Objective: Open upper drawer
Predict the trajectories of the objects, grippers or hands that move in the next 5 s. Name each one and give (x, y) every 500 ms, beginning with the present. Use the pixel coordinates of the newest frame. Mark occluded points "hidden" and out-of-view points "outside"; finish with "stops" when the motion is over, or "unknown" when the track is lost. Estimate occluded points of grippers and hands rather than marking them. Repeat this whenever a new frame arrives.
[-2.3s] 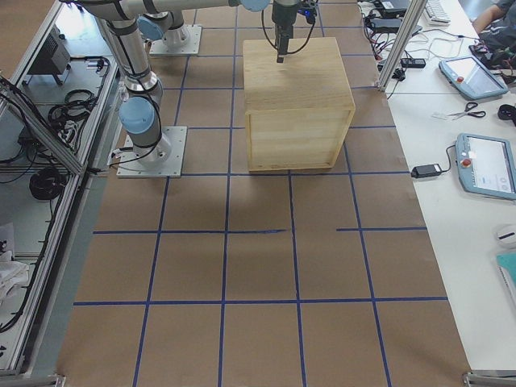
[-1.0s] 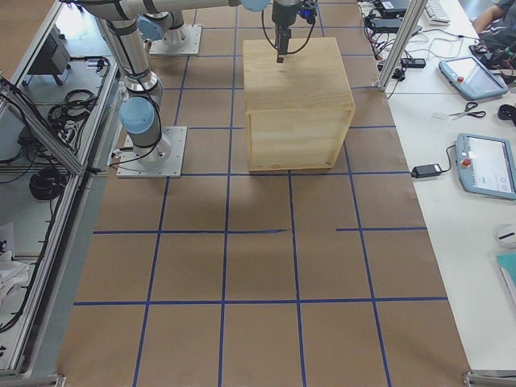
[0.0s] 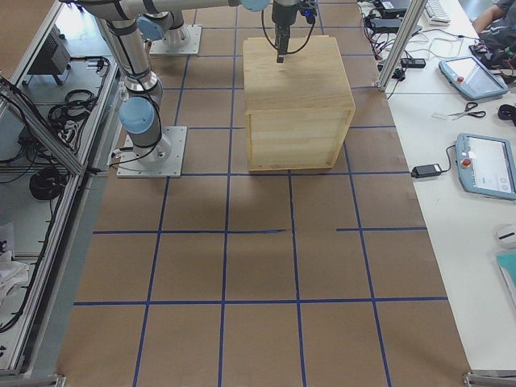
wooden upper drawer: (292, 70) (291, 67) (291, 64) (290, 61) (290, 58) (289, 55) (289, 54) (289, 52) (289, 51) stops

